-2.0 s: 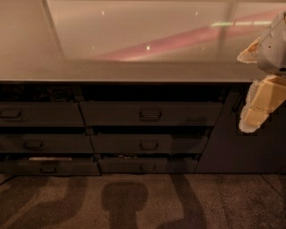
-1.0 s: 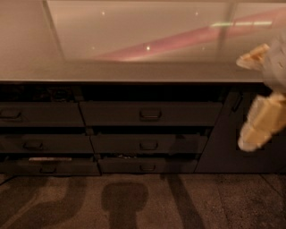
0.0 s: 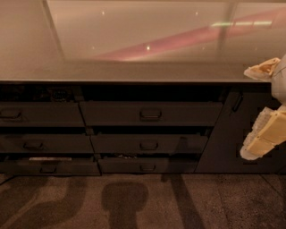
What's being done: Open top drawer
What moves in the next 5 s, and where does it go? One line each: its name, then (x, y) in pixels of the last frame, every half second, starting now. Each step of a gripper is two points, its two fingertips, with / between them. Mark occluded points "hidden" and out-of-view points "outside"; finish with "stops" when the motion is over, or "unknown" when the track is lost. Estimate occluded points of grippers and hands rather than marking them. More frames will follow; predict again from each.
robot gripper: (245, 73)/(245, 157) (244, 73)/(253, 152) (243, 74)/(260, 147) (239, 75)/(258, 139) (230, 77)/(237, 124) (231, 77)/(238, 130) (234, 75)/(237, 147) (240, 83)/(241, 156) (238, 83)/(236, 152) (229, 90)/(225, 147) (228, 91)/(225, 148)

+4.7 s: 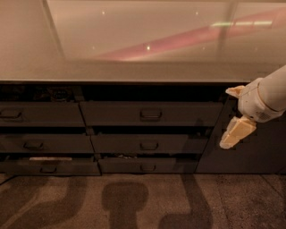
robot gripper: (227, 91)/(223, 146) (228, 91)/(226, 149) (231, 95)/(229, 160) (235, 97)/(233, 162) (231, 99)/(230, 160) (223, 102)/(225, 156) (216, 103)/(219, 152) (218, 105)/(221, 156) (222, 109)/(224, 165) (222, 107)/(222, 162) (219, 103)/(219, 156)

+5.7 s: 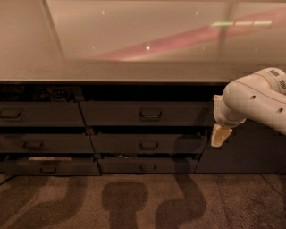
robot gripper: (214, 97)/(214, 145) (213, 98)/(215, 146) (212, 99)/(215, 146) (206, 101)/(214, 147) (206, 101)/(214, 147) (214, 98)/(214, 143) (215, 93)/(212, 139) (210, 95)/(208, 139) (204, 97)/(204, 138) (200, 98)/(201, 138) (198, 99)/(198, 137)

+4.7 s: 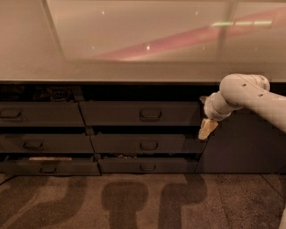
robot gripper: (200, 98)/(201, 138) (198, 99)/(198, 137) (198, 99)/(198, 136) (198, 104)/(196, 127) (198, 108)/(196, 122) (198, 110)/(196, 119) (198, 110)/(195, 119) (198, 110)/(196, 119) (198, 110)/(196, 120) (198, 111)/(196, 121) (199, 112)/(196, 122)

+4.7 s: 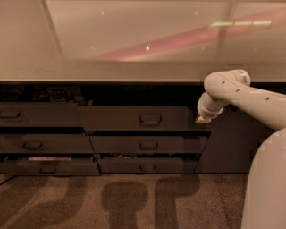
robot gripper: (198, 111)/(196, 122) (199, 112)/(196, 122) (199, 113)/(197, 123) (199, 113)/(197, 124) (199, 114)/(197, 125) (200, 115)/(198, 126) (200, 116)/(198, 127) (200, 117)/(199, 127) (201, 117)/(200, 129) (201, 117)/(200, 129) (201, 118)/(200, 131)

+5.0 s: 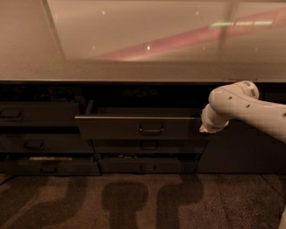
gray drawer with metal handle: (151, 116) (151, 117) (151, 117) (151, 118) (151, 119) (151, 119) (151, 120) stops
robot gripper: (201, 118)/(200, 131) (201, 119)/(201, 132) (201, 119)/(201, 132) (201, 120)/(201, 134) (202, 120)/(201, 135) (202, 121)/(202, 136) (202, 122)/(202, 137) (202, 123)/(203, 139) stops

